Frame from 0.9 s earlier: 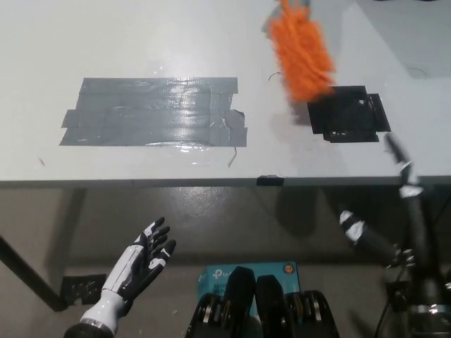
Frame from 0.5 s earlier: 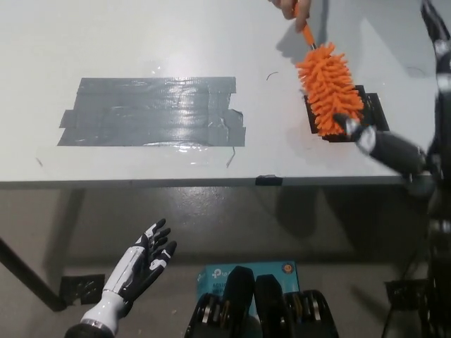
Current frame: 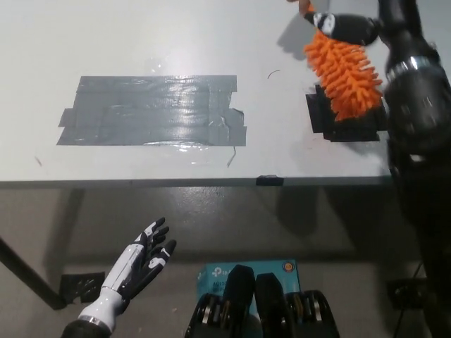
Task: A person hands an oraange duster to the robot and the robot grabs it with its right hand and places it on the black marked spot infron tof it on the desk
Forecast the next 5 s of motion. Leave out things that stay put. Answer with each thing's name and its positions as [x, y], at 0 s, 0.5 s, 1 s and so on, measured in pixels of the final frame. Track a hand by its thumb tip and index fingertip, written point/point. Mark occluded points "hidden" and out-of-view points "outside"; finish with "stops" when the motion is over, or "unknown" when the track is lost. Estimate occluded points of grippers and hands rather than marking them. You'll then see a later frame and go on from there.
orange duster: [341, 65] [344, 53] [349, 60] [344, 77] [345, 42] [383, 6] [375, 48] [345, 87] [338, 106] [338, 110] [334, 110]
left robot hand: [174, 241]/[163, 218] [176, 238]/[165, 215] [178, 237]/[167, 212] [179, 233]/[168, 207] [181, 236]/[170, 208] [181, 238]/[172, 209] [180, 234]/[173, 206] [178, 234]/[173, 205] [179, 230]/[174, 201] [180, 231]/[175, 203] [175, 246]/[173, 217]
right robot hand: [306, 15]/[372, 0] [316, 42]/[347, 4] [330, 83]/[360, 27] [333, 103]/[350, 67] [335, 70]/[352, 33] [368, 22]/[387, 5] [365, 72]/[384, 42] [335, 95]/[353, 51] [317, 87]/[337, 32] [332, 87]/[363, 12] [349, 146]/[383, 64]
human hand: [303, 14]/[295, 1] [310, 5]/[303, 0] [316, 14]/[306, 4] [313, 30]/[302, 19] outside outside outside outside outside outside outside

